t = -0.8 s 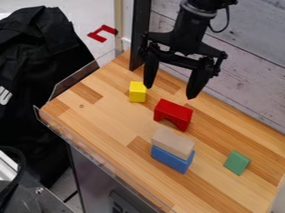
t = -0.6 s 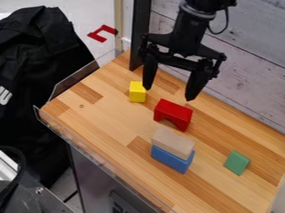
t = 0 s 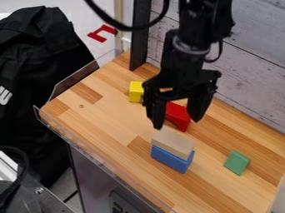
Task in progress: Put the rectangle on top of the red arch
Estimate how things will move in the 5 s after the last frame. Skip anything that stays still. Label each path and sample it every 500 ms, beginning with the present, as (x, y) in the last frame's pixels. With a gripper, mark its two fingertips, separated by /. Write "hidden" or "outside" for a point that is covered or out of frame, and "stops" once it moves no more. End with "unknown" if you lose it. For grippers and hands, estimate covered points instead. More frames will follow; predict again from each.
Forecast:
tan wooden rectangular block: (173, 144) (173, 144) (173, 144) (173, 144) (173, 144) (174, 141) (177, 122) (179, 104) (168, 107) (170, 104) (172, 102)
black robot gripper: (158, 129)/(195, 121) (167, 144)/(198, 130) (166, 147)/(193, 132) (162, 147)/(184, 129) (164, 149)/(184, 131) (166, 148)/(181, 133) (169, 132)/(183, 118) (169, 111)/(183, 98) (159, 113)/(172, 100) (162, 111)/(175, 98) (165, 108)/(177, 96)

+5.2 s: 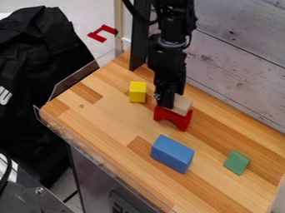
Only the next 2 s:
tan wooden rectangular block: (173, 101) (176, 107) stops
black robot gripper: (166, 108)/(178, 96) (170, 114)/(181, 101) (166, 120)/(183, 102) (182, 101)/(203, 83) (208, 121)/(246, 110)

